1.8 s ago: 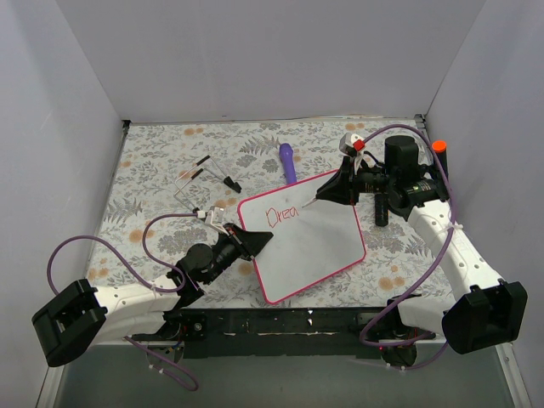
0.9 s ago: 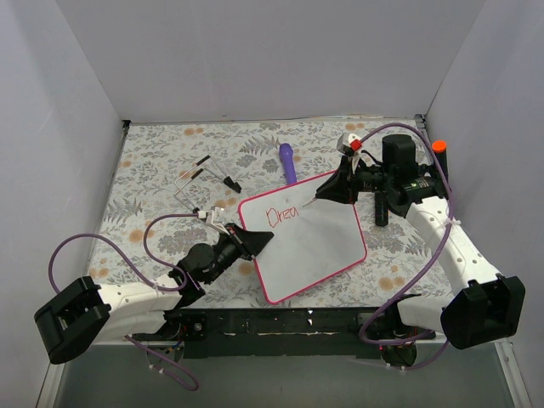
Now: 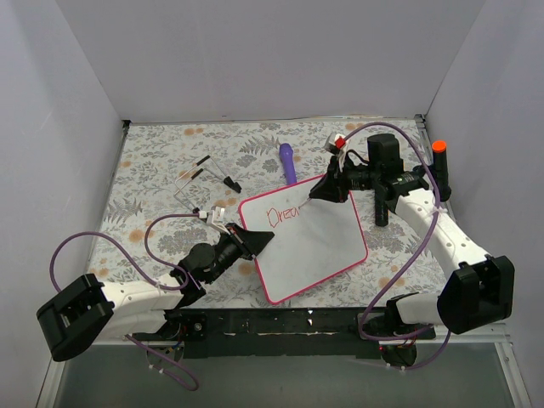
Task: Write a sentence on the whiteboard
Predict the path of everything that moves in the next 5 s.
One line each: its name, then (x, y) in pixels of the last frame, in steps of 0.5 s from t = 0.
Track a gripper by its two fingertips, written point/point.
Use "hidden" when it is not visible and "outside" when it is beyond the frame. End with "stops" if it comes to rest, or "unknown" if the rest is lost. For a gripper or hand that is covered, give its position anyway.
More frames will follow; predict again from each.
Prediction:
white marker with red tip: (311, 196) (311, 195) (313, 201) (313, 199) (313, 196) (313, 194) (314, 192) (315, 193) (318, 197) (324, 189) (323, 187)
robot's right gripper: (309, 193)/(309, 191) (308, 191)/(309, 189) (310, 197)/(311, 196) (309, 192)/(309, 190) (310, 189)/(310, 187) (311, 196)/(312, 194) (310, 189)/(310, 188) (313, 186)/(314, 184) (314, 196)/(315, 194) (321, 185)/(322, 183) (321, 183)/(322, 181)

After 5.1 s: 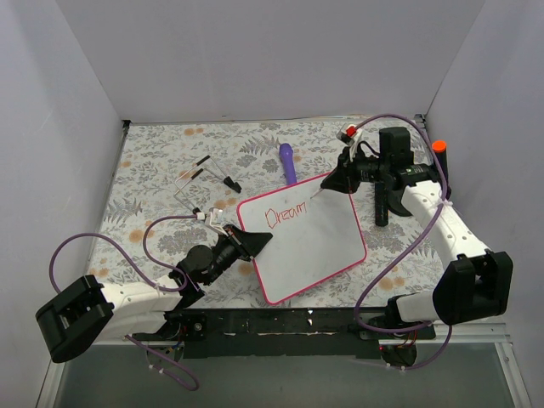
white marker with red tip: (323, 187) (320, 190) (320, 192) (321, 196) (322, 199) (327, 198) (331, 198) (333, 200) stops
robot's right gripper: (320, 184)/(321, 182) (316, 186)/(317, 185) (317, 190)/(317, 188) (319, 193)/(320, 192) (316, 195)/(316, 193) (323, 187)/(324, 185) (330, 193)/(330, 191) (332, 195)/(332, 193) (332, 197)/(332, 195) stops

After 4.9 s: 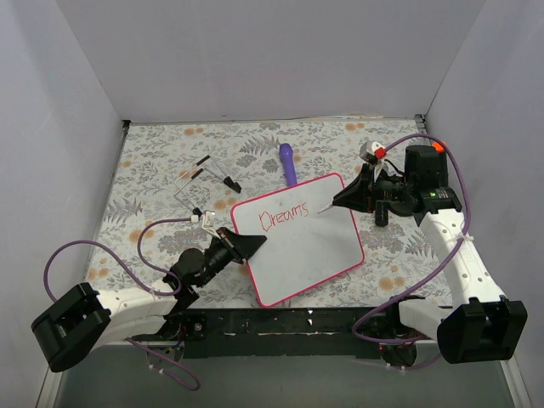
white marker with red tip: (334, 204) (334, 204) (334, 204) (334, 204) (333, 203) (330, 199) (328, 194) (326, 193) (325, 193) (327, 191) (326, 187)
robot's right gripper: (332, 200)/(333, 198) (332, 200)/(333, 198) (332, 200)/(333, 198) (332, 200)/(333, 198) (333, 200)/(333, 198) (344, 188)/(345, 186) (331, 185)/(332, 183) (323, 188)/(324, 186) (322, 190)/(324, 188) (325, 187)/(326, 185) (323, 183)/(324, 181)

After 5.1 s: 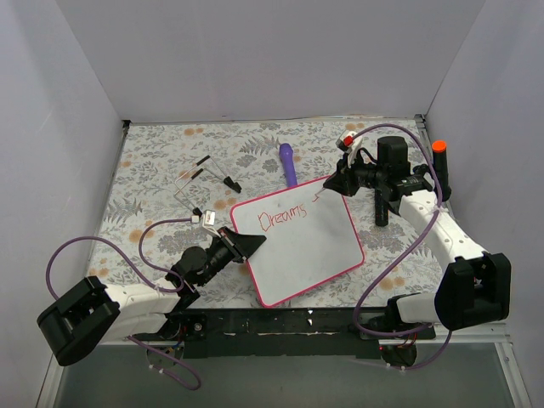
white marker with red tip: (326, 186) (328, 198) (331, 197) (336, 194) stops
robot's right gripper: (323, 183)/(324, 182) (325, 197)/(326, 195) (327, 181)/(329, 180) (332, 188)/(333, 186) (335, 190)/(337, 188) (335, 189)/(336, 188) (334, 187)/(336, 186) (330, 184)/(331, 182) (329, 190)/(330, 188) (332, 192)/(333, 191) (332, 186)/(334, 185)

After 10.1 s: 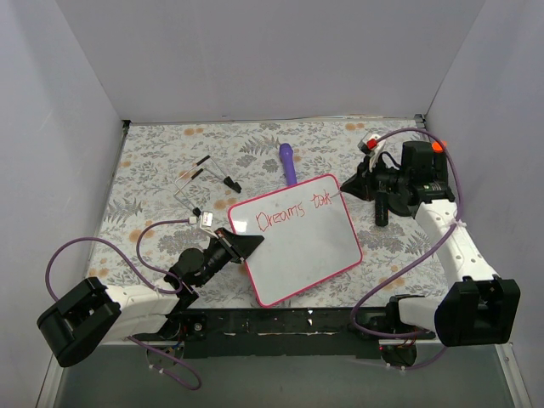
pink-framed whiteboard: (296, 238) (296, 238) (296, 239) (296, 239) (296, 239) (296, 239) (296, 239) (295, 236) (294, 225) (297, 219) (299, 218)
white marker with red tip: (343, 190) (344, 191) (346, 191) (345, 186) (346, 184) (346, 181) (345, 187) (346, 189) (339, 189) (331, 199) (326, 210)
robot's left gripper: (262, 236)/(263, 236) (263, 236)/(264, 236) (263, 236)/(264, 236) (263, 236)/(264, 236) (263, 237)/(264, 236) (263, 237)/(264, 236) (263, 237)/(263, 237) (262, 237)/(263, 236) (262, 229)/(263, 229) (269, 215)/(270, 215) (268, 219)/(269, 219)
robot's right gripper: (340, 186)/(341, 185) (343, 185)/(345, 184) (344, 186)/(346, 185) (344, 183)/(345, 181) (346, 179)/(348, 178) (342, 176)/(344, 175) (342, 186)/(343, 185) (346, 179)/(347, 177) (337, 182)/(338, 180) (329, 194)/(329, 192) (322, 207)/(322, 205)

